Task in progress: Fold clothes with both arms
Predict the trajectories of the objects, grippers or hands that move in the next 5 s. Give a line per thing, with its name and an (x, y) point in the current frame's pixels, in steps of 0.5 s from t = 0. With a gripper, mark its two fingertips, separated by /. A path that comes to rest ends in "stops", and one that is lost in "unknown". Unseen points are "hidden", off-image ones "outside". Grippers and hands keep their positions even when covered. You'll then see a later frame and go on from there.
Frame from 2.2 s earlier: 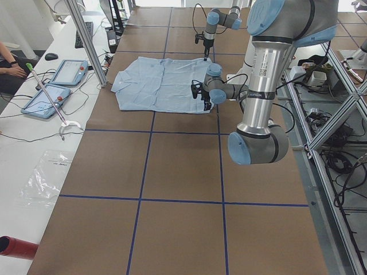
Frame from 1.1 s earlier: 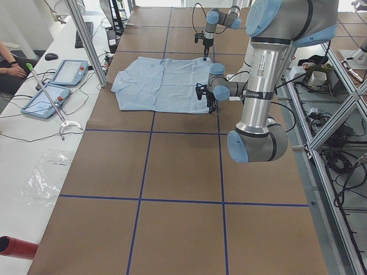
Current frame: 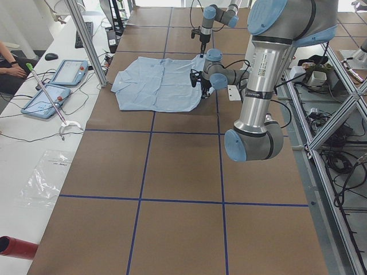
light blue shirt: (161, 84) (158, 84) (156, 84) (151, 84) (146, 84) (142, 84) stops
robot's left gripper: (202, 99)/(202, 98) (201, 100)/(201, 100) (198, 98)/(198, 97) (174, 89)/(174, 88) (146, 88)/(146, 88) (128, 91)/(128, 91) (124, 95)/(124, 95) (125, 98)/(123, 91) (127, 101)/(124, 88) (129, 102)/(126, 90) (130, 103)/(127, 90)
robot's right gripper: (201, 58)/(201, 58) (197, 52)/(197, 52) (192, 47)/(192, 47) (179, 44)/(179, 44) (158, 41)/(158, 41) (145, 45)/(145, 45) (141, 46)/(141, 46) (139, 47)/(140, 46) (140, 50)/(144, 46) (157, 58)/(161, 53) (166, 60)/(168, 55)

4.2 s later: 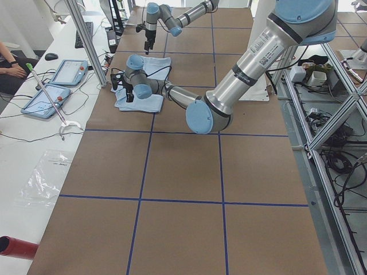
light blue shirt: (143, 85) (143, 85) (143, 85) (148, 82) (158, 77) (169, 73) (183, 71) (196, 69) stops
robot's left gripper: (128, 102)/(125, 89) (130, 103)/(127, 90) (130, 103)/(127, 90) (131, 105)/(129, 92) (132, 106)/(130, 93) (136, 104)/(134, 91) (140, 104)/(137, 91) (157, 96)/(153, 83) (175, 90)/(171, 79) (179, 94)/(174, 84) (182, 95)/(178, 86)
robot's right gripper: (148, 55)/(152, 50) (162, 59)/(165, 54) (167, 61)/(169, 57) (169, 60)/(169, 60) (179, 54)/(179, 54) (219, 54)/(219, 54) (235, 57)/(235, 55) (213, 56)/(215, 52) (194, 49)/(197, 47) (191, 50)/(194, 48) (190, 50)/(193, 48)

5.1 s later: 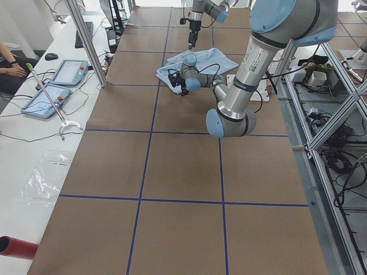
light blue shirt: (196, 69) (192, 71) (188, 73) (181, 77) (172, 80) (167, 83) stops
robot's left gripper: (182, 95)/(178, 86) (180, 90)/(180, 88) (167, 89)/(167, 89) (139, 95)/(139, 95) (130, 91)/(130, 91) (127, 98)/(127, 87) (139, 97)/(140, 85) (148, 91)/(148, 78) (149, 91)/(149, 78) stops
robot's right gripper: (190, 50)/(193, 48) (190, 50)/(193, 48) (189, 49)/(193, 47) (188, 50)/(192, 48) (188, 52)/(191, 49) (186, 58)/(188, 54) (187, 70)/(187, 63) (189, 77)/(186, 69) (192, 80)/(188, 72) (190, 74)/(186, 66) (190, 58)/(186, 50)

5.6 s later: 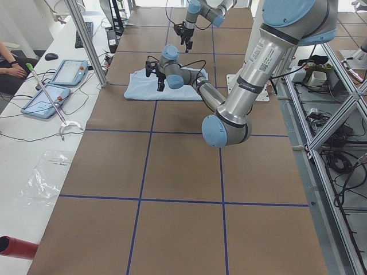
robot's left gripper: (160, 91)/(159, 78) (189, 91)/(187, 80) (199, 97)/(196, 87) (204, 102)/(201, 92) (207, 101)/(204, 93) (207, 97)/(206, 92) (207, 97)/(205, 93) (204, 96)/(204, 96) (202, 95)/(202, 95) stops
robot's right gripper: (187, 53)/(182, 46) (189, 53)/(186, 47) (192, 56)/(190, 49) (193, 56)/(191, 50) (193, 56)/(191, 50) (193, 56)/(191, 50) (193, 56)/(191, 50) (193, 57)/(191, 51) (198, 64)/(199, 58) (200, 70)/(204, 65) (200, 73)/(206, 68)

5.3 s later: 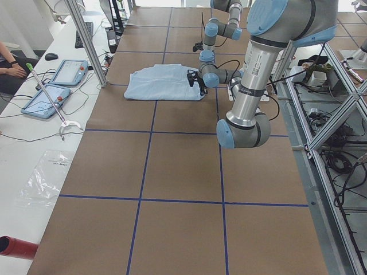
light blue shirt: (166, 84) (166, 84) (166, 84) (166, 84) (166, 83) (166, 83) (167, 82) (175, 83) (183, 83) (182, 84) (178, 84)
robot's left gripper: (201, 95)/(201, 95) (202, 96)/(201, 95) (201, 96)/(201, 96) (201, 96)/(201, 96) (201, 96)/(201, 96) (201, 95)/(201, 95) (205, 88)/(205, 88) (218, 78)/(218, 77) (217, 78)/(217, 78) (192, 78)/(192, 78) (177, 79)/(177, 79)
robot's right gripper: (201, 74)/(207, 68) (202, 77)/(208, 71) (204, 78)/(210, 71) (205, 78)/(210, 72) (206, 76)/(207, 75) (204, 73)/(204, 73) (207, 70)/(207, 70) (219, 63)/(220, 62) (215, 61)/(215, 61) (199, 61)/(200, 61) (184, 61)/(184, 61)

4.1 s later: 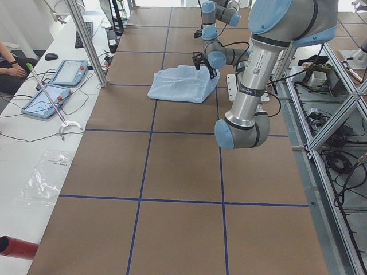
light blue shirt: (185, 84) (181, 84) (177, 84) (173, 84) stops
robot's left gripper: (213, 79)/(213, 78) (188, 78)/(188, 78) (175, 80)/(175, 80) (161, 84)/(161, 84) (156, 89)/(156, 89) (155, 90)/(155, 90) (152, 93)/(151, 89) (145, 99)/(141, 88) (139, 110)/(139, 98) (138, 137)/(143, 124) (148, 165)/(154, 149)
robot's right gripper: (212, 61)/(212, 61) (196, 62)/(196, 61) (180, 61)/(181, 61) (167, 65)/(167, 65) (160, 69)/(160, 68) (157, 72)/(157, 71) (156, 73)/(158, 71) (154, 72)/(159, 67) (153, 56)/(156, 50) (158, 31)/(157, 24) (172, 16)/(171, 11)

